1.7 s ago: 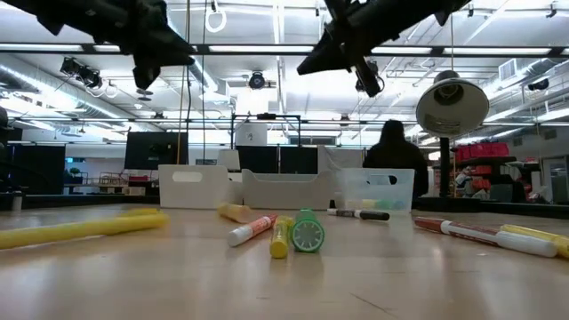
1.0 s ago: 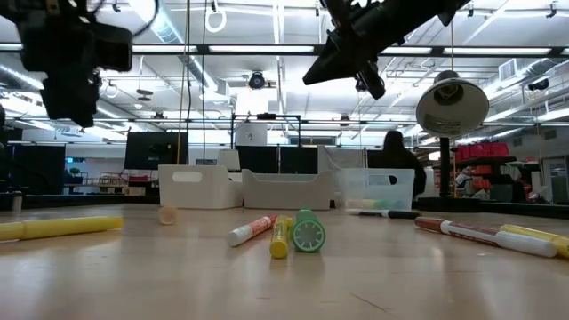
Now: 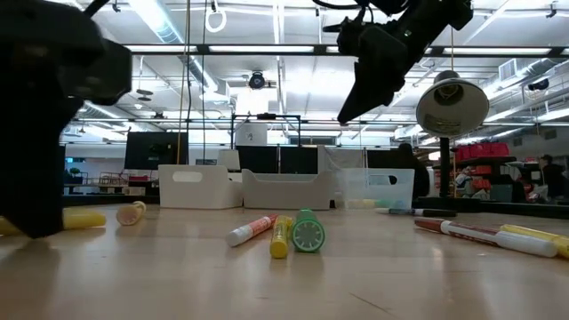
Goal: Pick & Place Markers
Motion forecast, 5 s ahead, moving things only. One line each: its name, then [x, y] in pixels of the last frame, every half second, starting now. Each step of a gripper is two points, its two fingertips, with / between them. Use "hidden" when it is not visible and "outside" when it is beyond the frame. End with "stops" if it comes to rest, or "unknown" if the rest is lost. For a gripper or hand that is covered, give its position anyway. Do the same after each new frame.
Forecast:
yellow highlighter: [36, 223] [33, 223] [32, 223] [44, 213] [98, 174] [151, 135] [195, 112] [200, 154] [195, 177] hidden hidden
robot's left gripper: [44, 232]/[54, 229] [16, 208]/[41, 196] outside/[6, 207] outside outside [74, 128]/[77, 125] [202, 112]/[205, 111] [208, 154]/[210, 153] [201, 188]/[204, 187] [199, 188]/[209, 186] [224, 128]/[235, 120]
robot's right gripper: [340, 120]/[341, 121] [340, 120]/[341, 121] [340, 120]/[340, 121] [343, 123]/[344, 123] [346, 123]/[346, 123] [365, 102]/[365, 103] [390, 70]/[390, 72] [359, 53]/[359, 54] [350, 51]/[351, 52] [350, 52]/[351, 54] [368, 72]/[369, 74]

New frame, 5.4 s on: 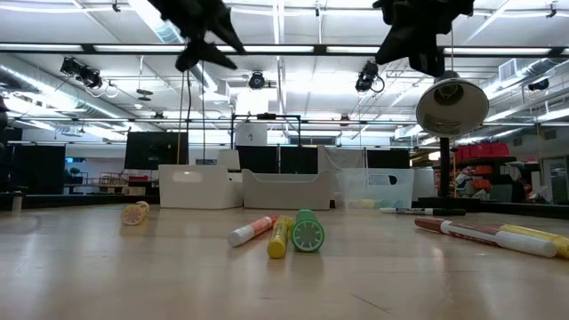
brown and white marker: [485, 236] [485, 236] [485, 236] [485, 236] [492, 233] [500, 229] [430, 220] [357, 184] [283, 148] hidden hidden
robot's left gripper: [236, 68]/[244, 54] [200, 54]/[206, 35] [171, 63]/[174, 43] [166, 79]/[169, 60] [163, 82]/[166, 64] [163, 82]/[166, 63] [163, 82]/[166, 63] [166, 76]/[170, 56] [169, 79]/[175, 60] stops
robot's right gripper: [378, 61]/[378, 63] [368, 68]/[376, 92] [350, 82]/[369, 109] [403, 115]/[423, 140] [417, 217]/[452, 229] [434, 238]/[441, 239] [389, 212]/[393, 213] [301, 100]/[302, 102] [270, 130]/[271, 131] [283, 168]/[284, 168] [288, 140]/[297, 144]

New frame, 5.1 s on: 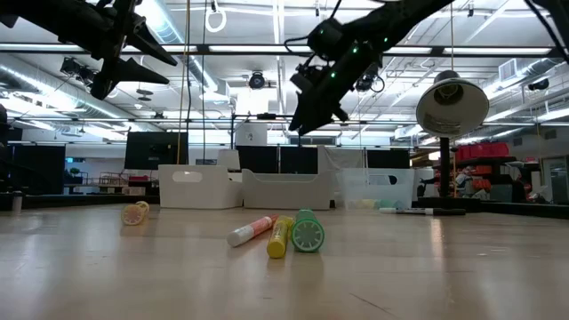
yellow highlighter: hidden hidden hidden hidden hidden hidden [312, 70] [276, 23] [276, 23] [274, 23] [223, 69]
robot's left gripper: [169, 81]/[177, 64] [170, 80]/[176, 65] [170, 80]/[175, 65] [170, 80]/[175, 65] [170, 80]/[175, 64] [171, 77]/[174, 59] [213, 66]/[215, 44] [249, 59]/[253, 24] [280, 42]/[287, 17] [283, 31]/[284, 27] [225, 73]/[226, 70]
robot's right gripper: [291, 130]/[299, 134] [356, 92]/[361, 99] outside outside outside outside [288, 42]/[289, 44] [283, 15]/[283, 17] [283, 15]/[283, 16] [282, 11]/[284, 18] outside/[296, 10]

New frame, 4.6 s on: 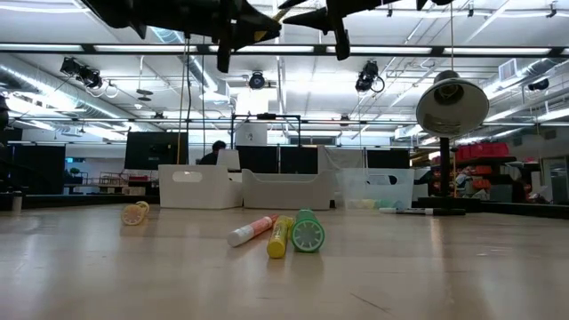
black and white marker: [422, 212] [422, 212] [422, 212] [422, 212] [422, 212] [422, 212] [422, 212] [422, 212] [406, 194] [327, 95] [293, 109]
yellow highlighter: [273, 23] [211, 80] [187, 138] [182, 171] hidden hidden hidden hidden hidden hidden hidden
robot's left gripper: [279, 32]/[280, 28] [205, 89]/[207, 87] [174, 154]/[177, 153] [176, 174]/[181, 173] [189, 165]/[203, 157] [223, 93]/[232, 79] [250, 60]/[256, 42] [259, 49]/[266, 29] [229, 28]/[234, 9] [210, 32]/[215, 15] [207, 34]/[212, 18]
robot's right gripper: [282, 8]/[285, 19] outside/[297, 12] outside/[294, 18] outside/[293, 17] [294, 14]/[301, 33] [428, 128]/[438, 132] [430, 200]/[445, 201] [451, 225]/[456, 225] [428, 205]/[429, 206] [341, 98]/[342, 99] [305, 107]/[305, 107]

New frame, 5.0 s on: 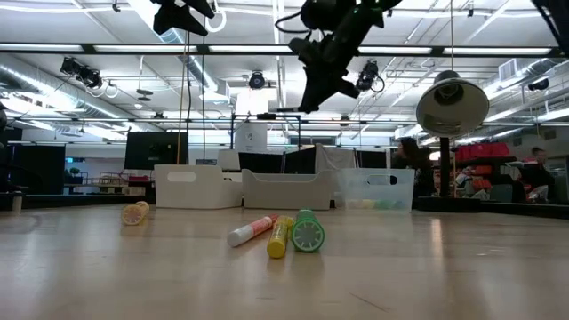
black and white marker: [293, 109] [288, 114] [290, 116] [293, 164] [294, 165] hidden hidden hidden hidden hidden hidden
robot's left gripper: [207, 34]/[212, 18] [208, 34]/[214, 17] [208, 34]/[214, 17] [209, 33]/[215, 16] [213, 28]/[220, 11] [213, 28]/[220, 11] [210, 31]/[217, 13] [179, 34]/[189, 17] [125, 94]/[154, 78] [91, 182]/[142, 167] [92, 211]/[150, 198]
robot's right gripper: [305, 107]/[305, 107] [305, 112]/[307, 113] [309, 115]/[310, 115] [304, 161]/[305, 161] [303, 162]/[306, 163] [295, 168]/[302, 171] [297, 117]/[307, 121] [351, 32]/[355, 34] [424, 68]/[426, 70] [460, 83]/[460, 86] [451, 70]/[451, 74]

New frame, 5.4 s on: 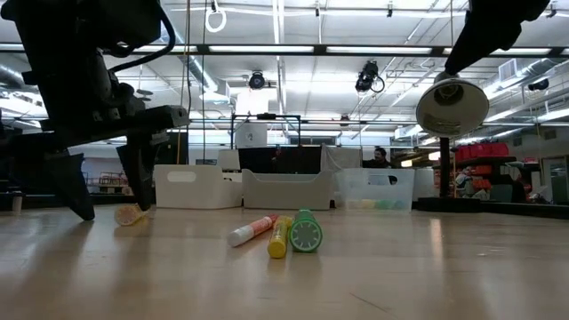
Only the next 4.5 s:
orange glue stick: [132, 213] [122, 213] [121, 212] [141, 185] [214, 96] [296, 2] hidden hidden hidden [368, 3]
robot's left gripper: [97, 220]/[150, 210] [109, 218]/[143, 212] [121, 222]/[133, 220] [134, 198]/[144, 194] [217, 120]/[225, 113] outside outside outside outside [316, 10]/outside
robot's right gripper: [449, 69]/[448, 73] [434, 66]/[434, 70] [433, 66]/[433, 69] [442, 33]/[441, 39] [445, 22]/[443, 33] outside outside outside outside outside

